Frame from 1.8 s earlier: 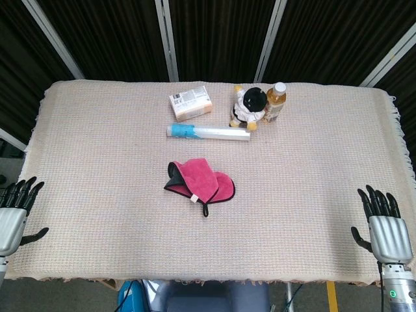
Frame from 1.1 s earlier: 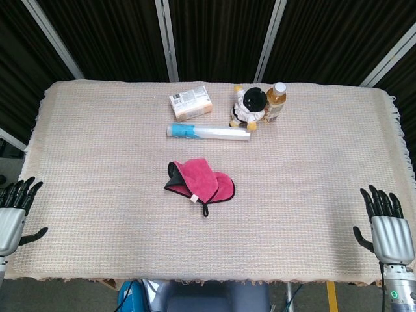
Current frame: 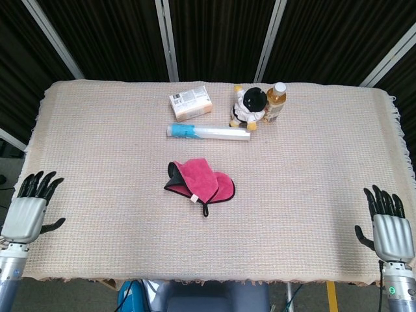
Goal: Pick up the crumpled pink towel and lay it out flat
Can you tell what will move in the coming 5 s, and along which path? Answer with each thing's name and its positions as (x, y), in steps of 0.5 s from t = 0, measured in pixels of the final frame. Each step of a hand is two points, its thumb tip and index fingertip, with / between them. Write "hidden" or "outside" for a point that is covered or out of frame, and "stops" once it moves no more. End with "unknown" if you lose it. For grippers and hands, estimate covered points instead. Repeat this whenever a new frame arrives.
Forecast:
pink towel with black backing: (200, 182) (200, 182) (200, 182) (200, 182) (200, 181) (201, 181) (201, 180) (217, 174) (247, 159) (258, 152) (263, 143)
left robot hand: (64, 219)/(63, 179) (143, 196)/(150, 165) (186, 205)/(200, 180) (202, 204)/(215, 184) (203, 200)/(213, 182) (202, 197)/(208, 186) (204, 192)/(207, 185) (235, 166)/(236, 159) (281, 129)/(280, 122) (292, 133)/(293, 126) (294, 124)/(296, 118)
right robot hand: (356, 226)/(365, 189) (352, 226)/(361, 189) (353, 226)/(362, 188) (354, 225)/(364, 188) (354, 226)/(365, 189) (354, 226)/(365, 189) (353, 227)/(364, 189) (350, 226)/(361, 189) (345, 224)/(356, 188) (308, 217)/(315, 189) (279, 209)/(284, 185)

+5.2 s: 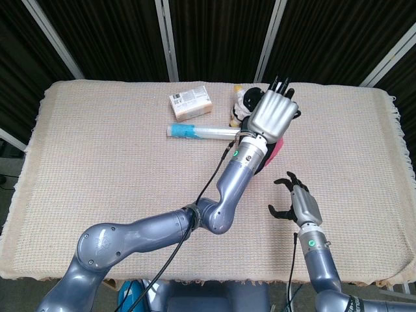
pink towel with black backing: (263, 140) (252, 131) (253, 146) (257, 149) (257, 150) (257, 151) (259, 153) (260, 154) (260, 151) (259, 140) (248, 133)
left robot hand: (292, 116)/(294, 111) (294, 104)/(297, 98) (292, 120)/(295, 114) (297, 123)/(300, 116) (296, 126)/(299, 119) (295, 126)/(298, 119) (298, 130)/(301, 123) (298, 130)/(301, 123) (289, 126)/(292, 119) (264, 120)/(266, 113) (229, 112)/(232, 106)
right robot hand: (269, 205)/(274, 182) (271, 205)/(276, 181) (262, 198)/(271, 174) (264, 194)/(275, 174) (262, 192)/(272, 176) (261, 191)/(274, 175) (268, 187)/(274, 179) (271, 186)/(275, 180) (273, 184)/(279, 176) (280, 163)/(287, 153) (286, 140)/(292, 128)

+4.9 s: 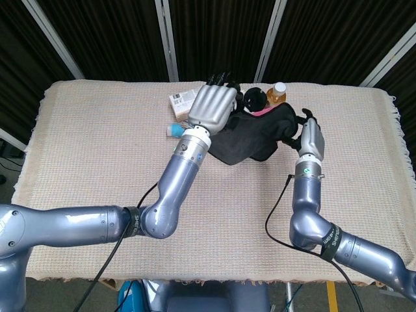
pink towel with black backing: (250, 133) (242, 135) (235, 155) (233, 172) (230, 188) (226, 201) (224, 208) (225, 213) (227, 218) (228, 228) (228, 229)
left robot hand: (235, 112)/(239, 105) (202, 115)/(205, 109) (187, 147)/(191, 136) (181, 171)/(183, 162) (176, 193)/(177, 186) (171, 212)/(172, 205) (170, 226)/(171, 219) (176, 236)/(176, 230) (180, 245)/(181, 239) (176, 259)/(186, 233) (162, 240)/(171, 211)
right robot hand: (285, 140)/(292, 128) (291, 141)/(292, 127) (287, 164)/(286, 150) (282, 187)/(281, 172) (280, 208)/(280, 194) (282, 225)/(281, 213) (279, 237)/(278, 226) (277, 245)/(277, 233) (278, 251)/(278, 240) (279, 254)/(281, 222) (287, 242)/(292, 211)

